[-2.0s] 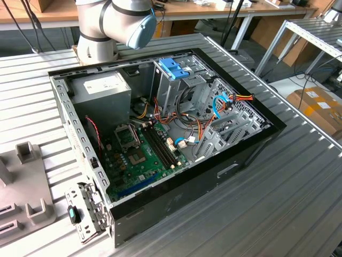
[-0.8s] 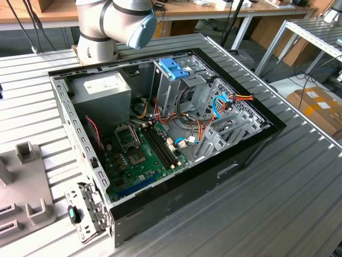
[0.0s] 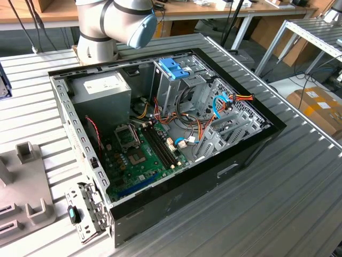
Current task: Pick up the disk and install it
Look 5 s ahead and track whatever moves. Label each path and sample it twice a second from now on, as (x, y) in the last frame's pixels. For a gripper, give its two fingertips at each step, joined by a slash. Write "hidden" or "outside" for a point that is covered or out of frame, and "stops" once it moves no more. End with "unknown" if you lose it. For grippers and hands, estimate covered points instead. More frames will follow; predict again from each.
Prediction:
hard disk in blue caddy: (0, 75) (0, 72) (0, 69) (0, 66) (0, 63) (0, 60) (0, 58) (0, 55) (1, 54) stops

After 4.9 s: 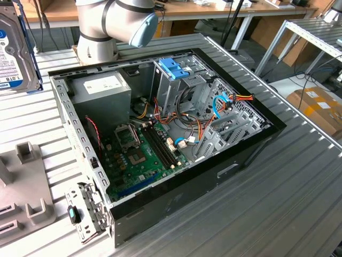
hard disk in blue caddy: (2, 52) (5, 52) (9, 51) (15, 50) (21, 49) (28, 49) (36, 48) (45, 47) (55, 46) (67, 45) (80, 43)
gripper: outside outside outside outside/(1, 30) (8, 20)/(11, 29) (17, 19)/(20, 28) (25, 19)/(28, 27) (37, 18)/(41, 26) (49, 17)/(53, 25) (62, 16)/(66, 24) (76, 15)/(80, 23)

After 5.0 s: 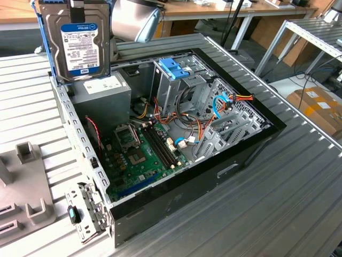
hard disk in blue caddy: (80, 43) (89, 42) (102, 41) (112, 40) (123, 39) (131, 38) (137, 37) (137, 37) (138, 37) (141, 37) (143, 36)
gripper: (76, 15)/(80, 23) (88, 14)/(93, 22) (99, 14)/(103, 21) (113, 13)/(118, 20) (124, 12)/(129, 19) (133, 12)/(138, 18) (137, 11)/(142, 18) (137, 11)/(143, 18) (137, 11)/(143, 18) (138, 11)/(144, 17) (142, 11)/(148, 17)

